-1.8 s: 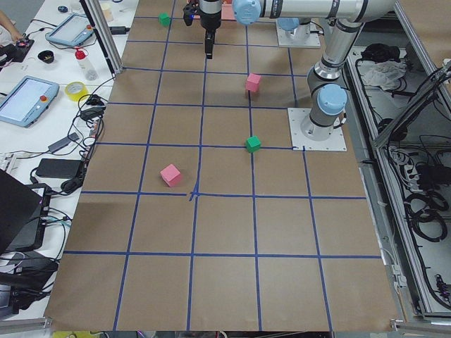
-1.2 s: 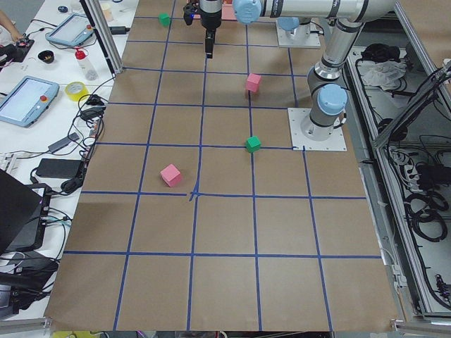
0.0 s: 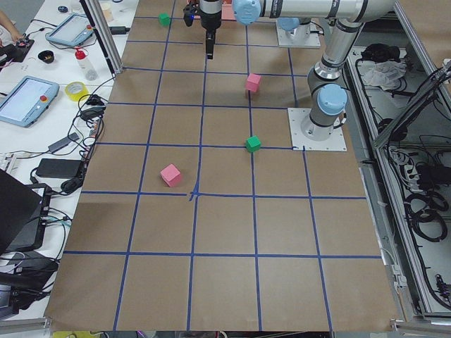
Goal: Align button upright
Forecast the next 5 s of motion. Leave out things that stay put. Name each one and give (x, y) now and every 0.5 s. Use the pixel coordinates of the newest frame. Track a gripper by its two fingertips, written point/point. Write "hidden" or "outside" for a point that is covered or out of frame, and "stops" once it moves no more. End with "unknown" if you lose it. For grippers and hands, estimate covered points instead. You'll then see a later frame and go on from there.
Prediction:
robot's right gripper: outside outside outside (221, 2)/outside (219, 5)/(210, 0) (217, 8)/(208, 2) (217, 9)/(209, 4) (215, 8)/(213, 7) (213, 3)/(213, 3) outside outside

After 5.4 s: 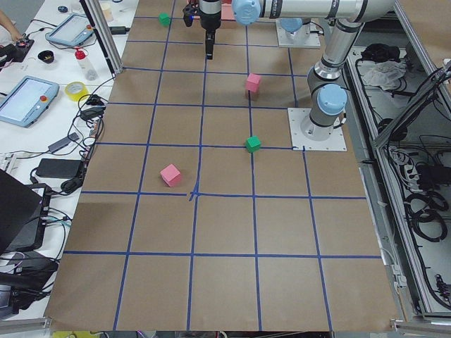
robot's right gripper: outside (222, 4)/outside (223, 8)/(215, 3) (224, 9)/(218, 3) (222, 8)/outside (220, 8)/outside (219, 8)/outside (217, 9)/(218, 0) (214, 10)/(217, 1) stops

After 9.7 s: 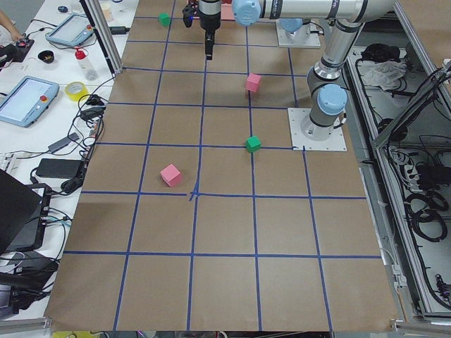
robot's right gripper: (211, 8)/outside (214, 7)/outside (217, 7)/outside (219, 8)/outside (222, 9)/outside stops

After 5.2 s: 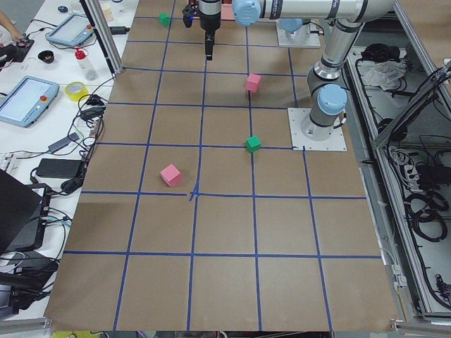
small black push button: hidden hidden hidden hidden hidden hidden hidden hidden (191, 31) (189, 47) (187, 61)
robot's right gripper: (225, 11)/(226, 1) (226, 11)/(226, 3) (226, 10)/(226, 6) (222, 4)/outside outside outside (206, 1)/outside (203, 21)/(201, 17) (200, 42)/(199, 38) (198, 59)/(197, 55) (197, 69)/(196, 65)

